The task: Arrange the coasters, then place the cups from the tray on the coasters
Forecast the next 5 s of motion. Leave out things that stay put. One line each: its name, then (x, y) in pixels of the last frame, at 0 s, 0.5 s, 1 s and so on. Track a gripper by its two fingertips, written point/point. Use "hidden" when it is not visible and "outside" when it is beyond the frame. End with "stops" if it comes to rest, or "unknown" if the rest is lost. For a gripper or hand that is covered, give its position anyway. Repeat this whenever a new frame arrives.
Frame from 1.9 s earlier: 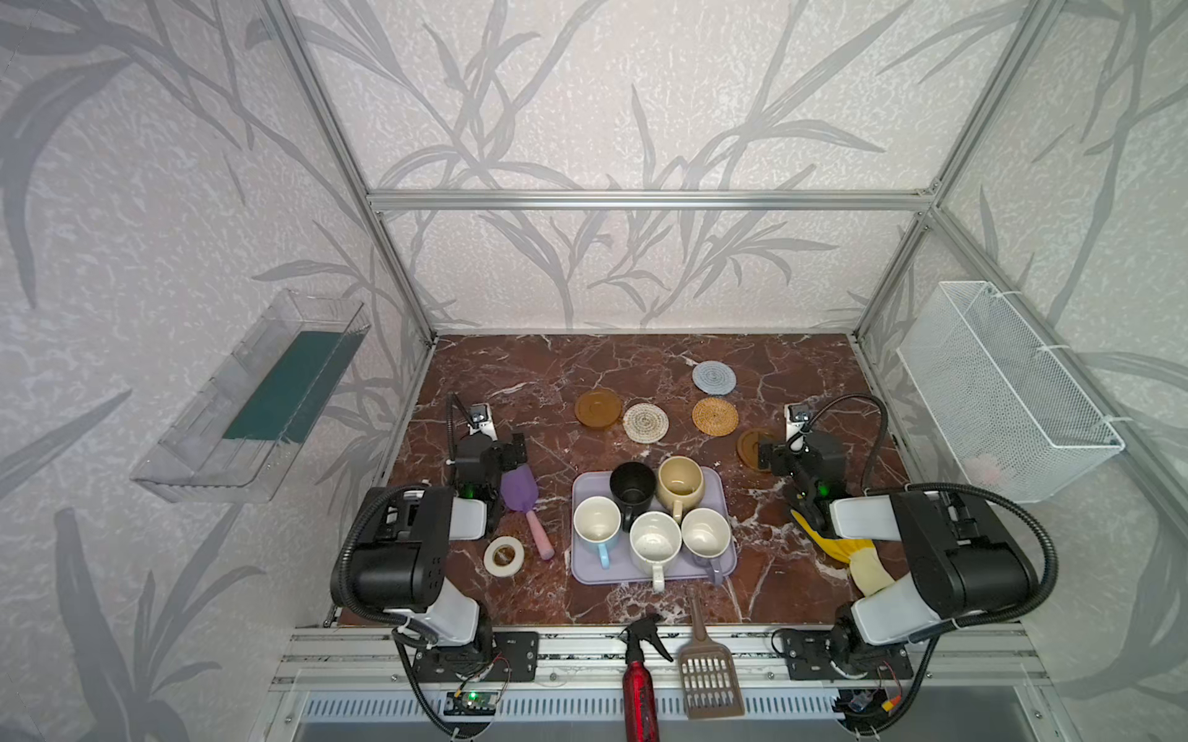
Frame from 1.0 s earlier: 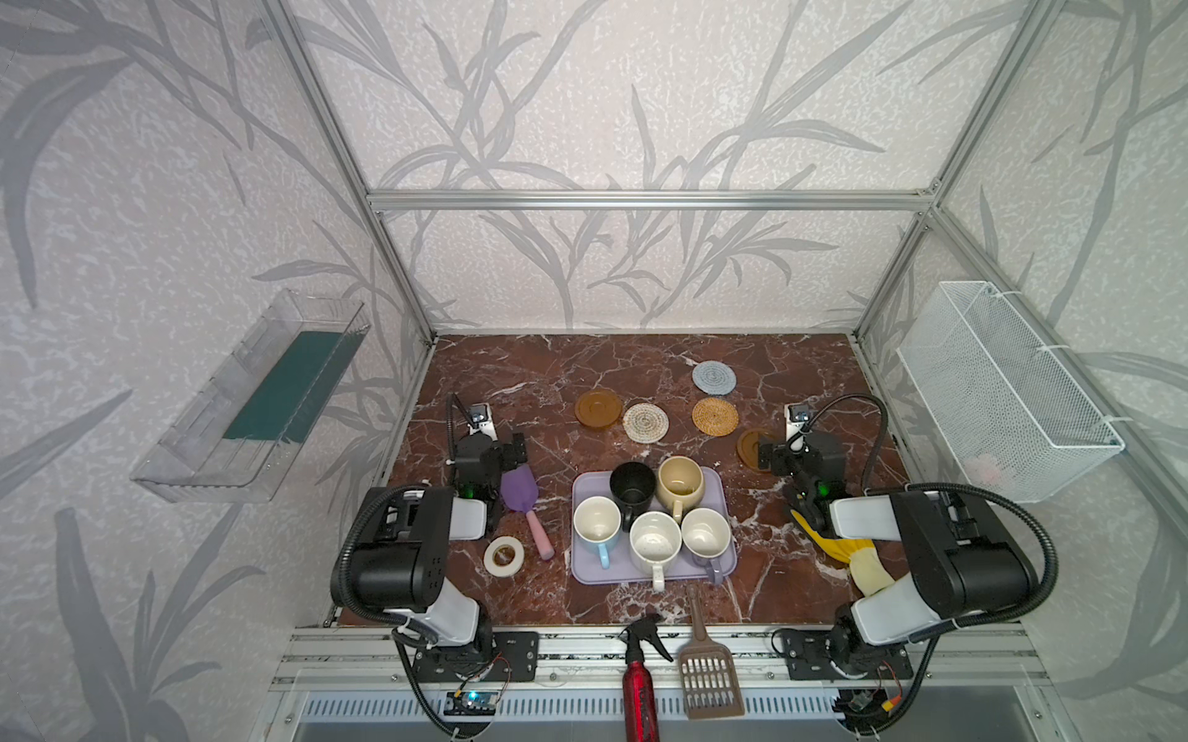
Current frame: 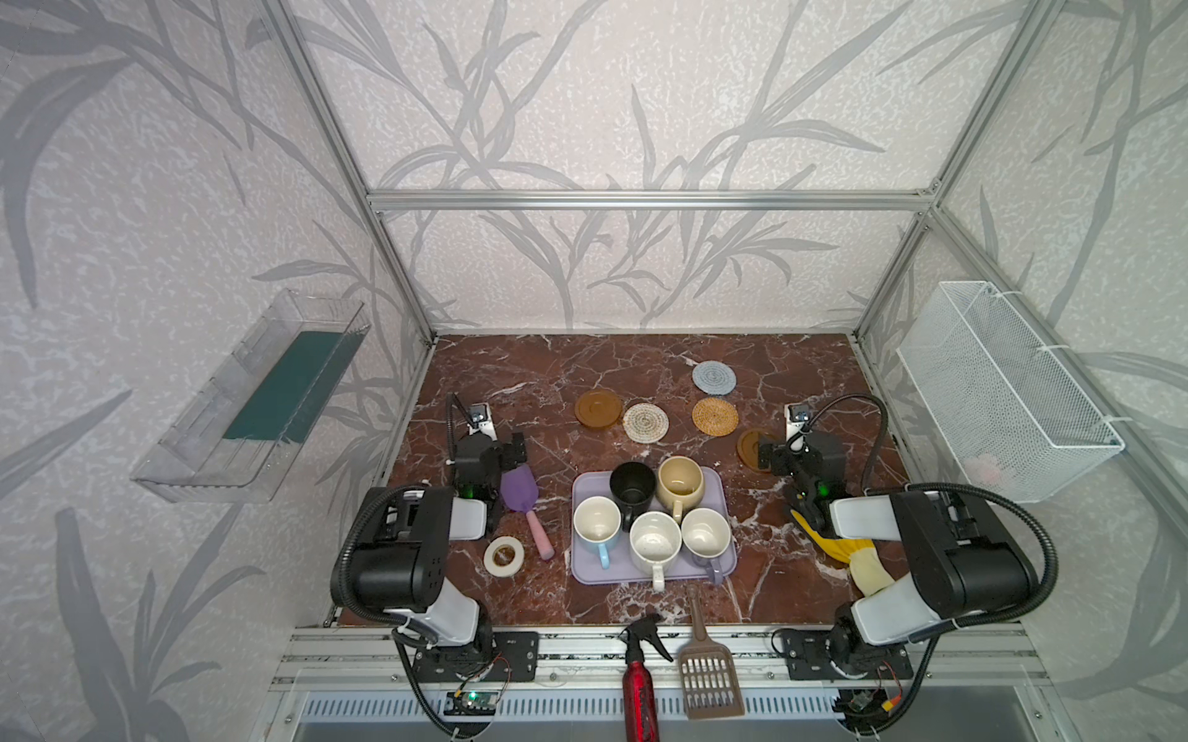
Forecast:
brown wooden coaster: (598, 408) (598, 408) (598, 408) (598, 408) (598, 408) (598, 408) (598, 408) (598, 408) (580, 419) (566, 425) (561, 427)
robot's left gripper: (468, 434)/(513, 428) (452, 418)/(502, 410) (457, 416)/(500, 396) (508, 408)/(547, 386) (546, 413)/(586, 397) (560, 414)/(594, 406) (565, 413)/(594, 409) (569, 412)/(591, 409) (555, 420)/(574, 416) (536, 431)/(556, 426) (530, 427)/(555, 421)
robot's right gripper: (761, 436)/(806, 431) (770, 424)/(817, 421) (775, 422)/(821, 428) (756, 425)/(798, 431) (726, 414)/(767, 414) (707, 419)/(745, 417) (704, 423)/(741, 422) (686, 424)/(721, 419) (645, 443)/(678, 429) (621, 448)/(654, 432) (624, 446)/(658, 431)

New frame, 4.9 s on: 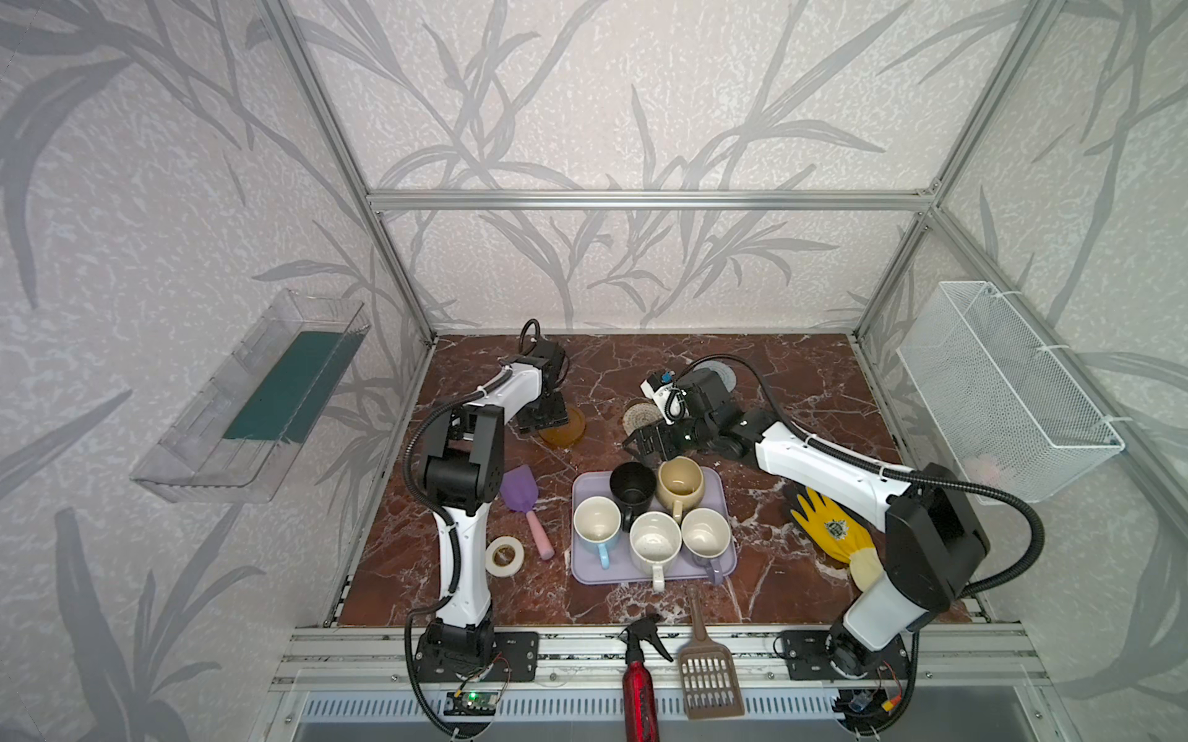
cream patterned coaster: (646, 423) (646, 423) (646, 423) (646, 423) (646, 423) (638, 423) (622, 424) stops
robot's left gripper: (531, 430)/(557, 424) (530, 403)/(571, 395) (579, 391)/(623, 384) (612, 407)/(648, 404) (616, 415)/(646, 417) (607, 415)/(633, 417) (590, 416)/(614, 418) (584, 417)/(609, 418) (584, 412)/(612, 413) (575, 385)/(620, 382) (587, 383)/(632, 374)
robot's right gripper: (623, 446)/(657, 431) (633, 431)/(670, 415) (666, 419)/(706, 406) (694, 417)/(733, 413) (696, 420)/(733, 416) (694, 420)/(732, 417) (692, 418)/(729, 416) (691, 420)/(726, 418) (690, 420)/(726, 420) (693, 415)/(731, 411) (694, 385)/(731, 383)

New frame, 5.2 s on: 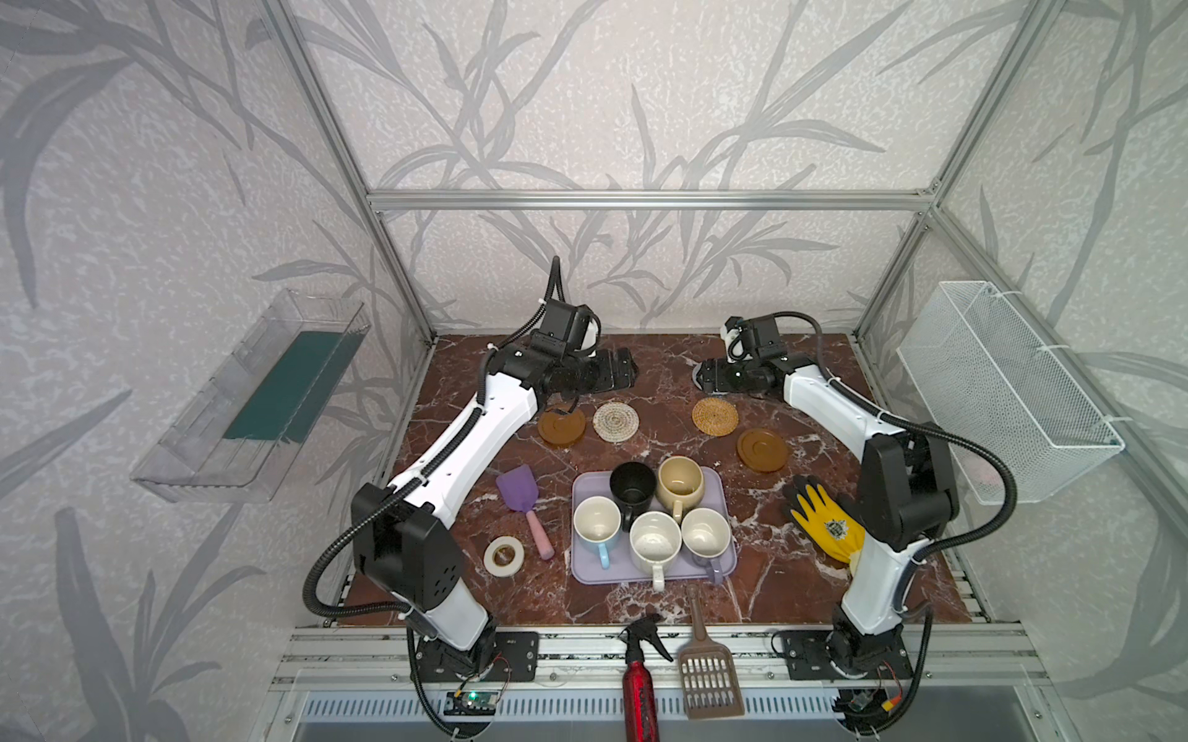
blue-grey coaster: (713, 378) (713, 378) (713, 378) (713, 378) (691, 385) (673, 400) (669, 416) stops
robot's left gripper: (593, 381)/(637, 371) (593, 385)/(634, 371) (599, 392)/(638, 376) (605, 394)/(643, 378) (609, 398)/(646, 382) (606, 408)/(643, 391) (604, 408)/(641, 390) (601, 413)/(638, 395) (600, 406)/(637, 388) (598, 396)/(637, 379) (624, 411)/(664, 398)
robot's right gripper: (697, 377)/(730, 378) (692, 373)/(721, 375) (690, 374)/(713, 377) (687, 376)/(707, 378) (666, 382)/(684, 382) (645, 401)/(660, 400) (647, 421)/(661, 419) (639, 424)/(653, 422) (638, 416)/(652, 415) (649, 395)/(687, 390) (708, 396)/(747, 398)

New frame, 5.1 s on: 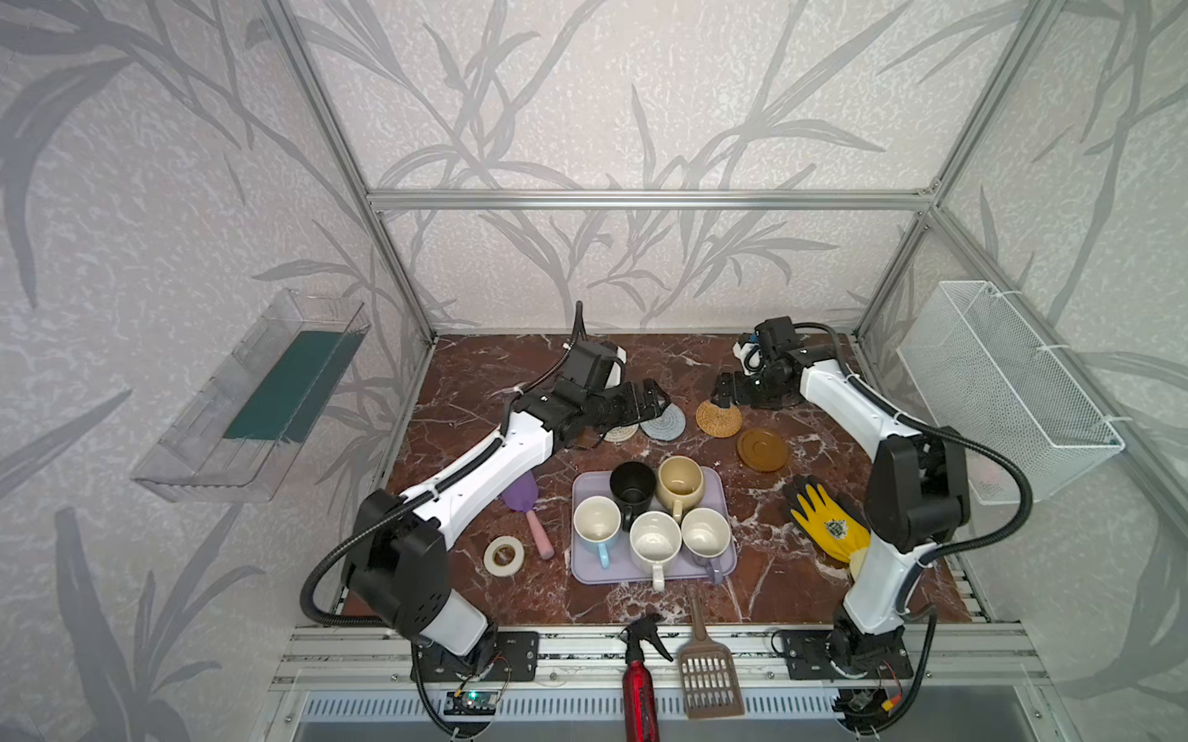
robot's left gripper: (628, 413)/(668, 400) (637, 404)/(677, 392) (640, 407)/(680, 394) (642, 405)/(681, 392) (641, 407)/(680, 395) (637, 408)/(677, 398) (648, 418)/(693, 415) (676, 425)/(720, 422) (686, 420)/(730, 416) stops
robot's right gripper: (710, 400)/(746, 402) (718, 413)/(742, 414) (718, 414)/(740, 414) (714, 418)/(733, 416) (712, 418)/(733, 416) (720, 399)/(760, 398) (738, 429)/(782, 432) (737, 446)/(771, 450) (736, 459)/(763, 461) (733, 451)/(757, 452) (741, 446)/(758, 446)

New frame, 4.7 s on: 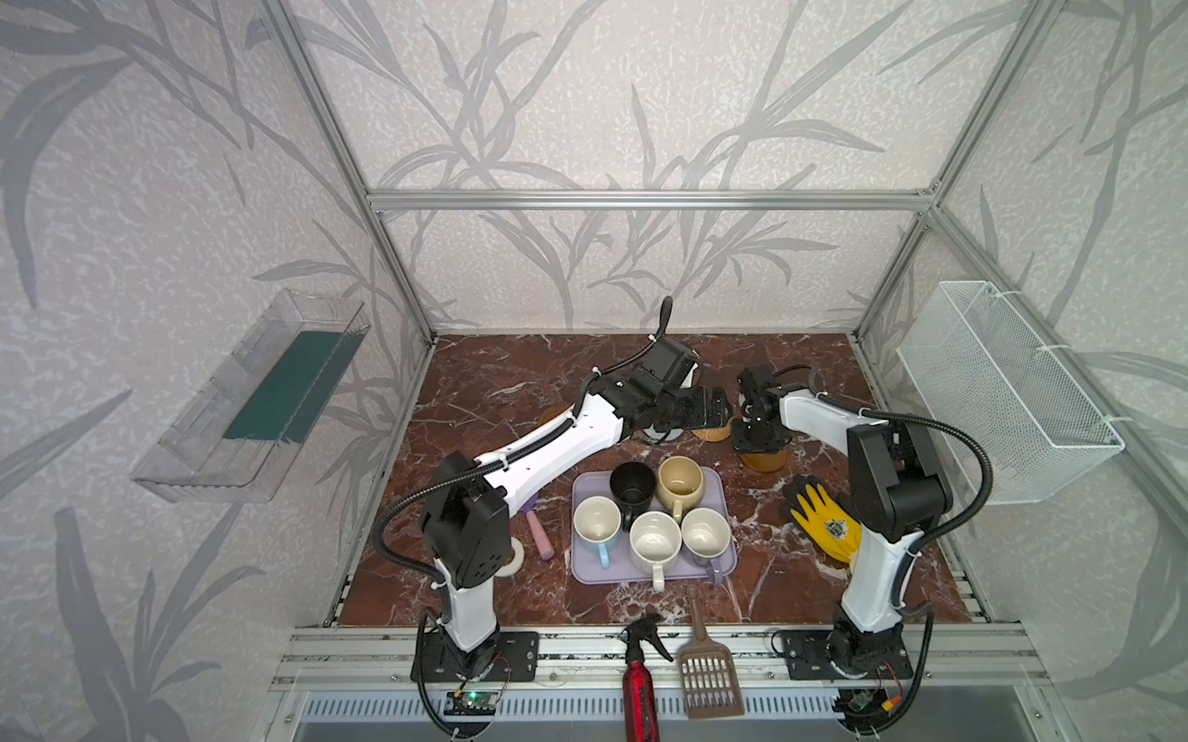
robot's left gripper: (690, 418)/(733, 413) (690, 418)/(733, 413) (689, 418)/(732, 413) (687, 421)/(730, 417) (686, 420)/(729, 415) (670, 410)/(717, 406) (618, 440)/(659, 438) (603, 486)/(632, 488) (620, 504)/(638, 508) stops
robot's right gripper: (737, 450)/(756, 450) (743, 440)/(761, 441) (741, 429)/(758, 429) (737, 424)/(753, 425) (732, 423)/(755, 425) (732, 399)/(775, 402) (735, 414)/(778, 415) (717, 464)/(753, 460) (713, 473)/(747, 470) stops

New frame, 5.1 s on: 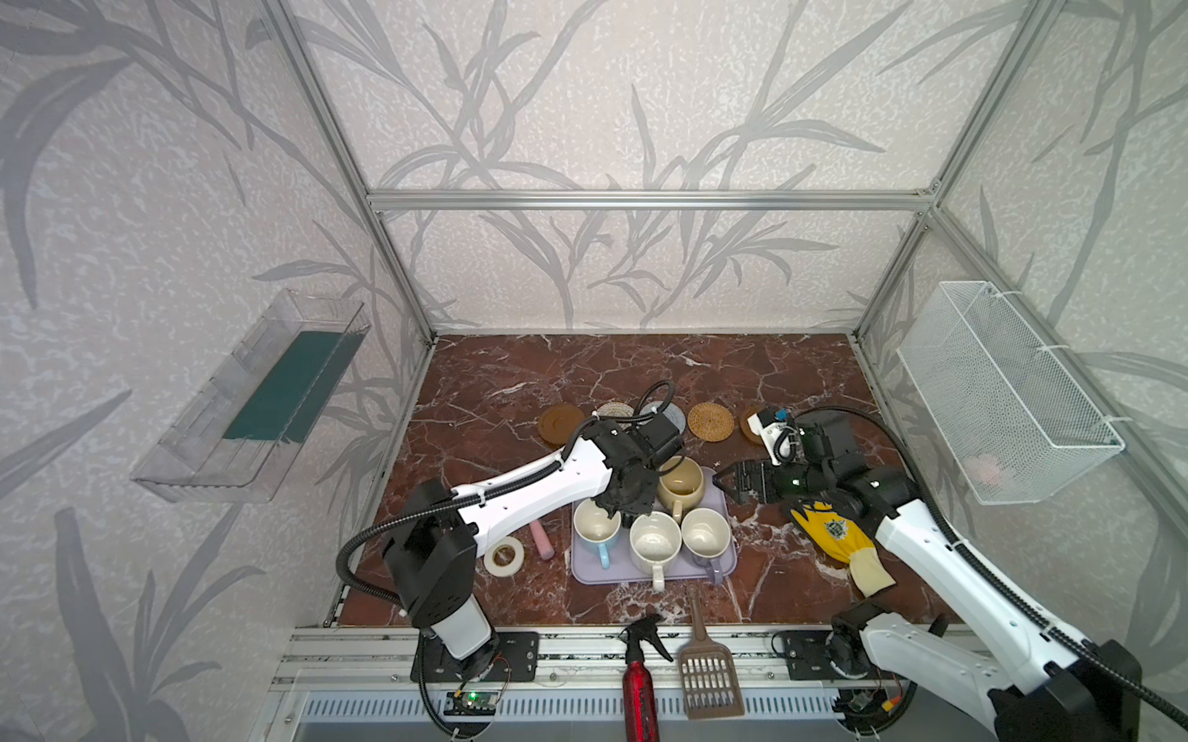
robot's left gripper: (621, 501)/(633, 504) (619, 497)/(634, 501) (620, 501)/(633, 504) (619, 506)/(632, 509) (620, 506)/(634, 509) (620, 506)/(633, 510) (619, 502)/(631, 505) (619, 500)/(625, 502) (614, 487)/(621, 489) (604, 460)/(611, 461) (570, 431)/(578, 431)
robot's right gripper: (713, 480)/(748, 477) (714, 484)/(749, 481) (713, 486)/(748, 484) (699, 494)/(731, 486) (699, 491)/(732, 482) (696, 492)/(728, 483) (694, 490)/(727, 482) (692, 488)/(724, 479) (690, 485)/(721, 473) (678, 473)/(709, 459) (651, 437)/(685, 428)

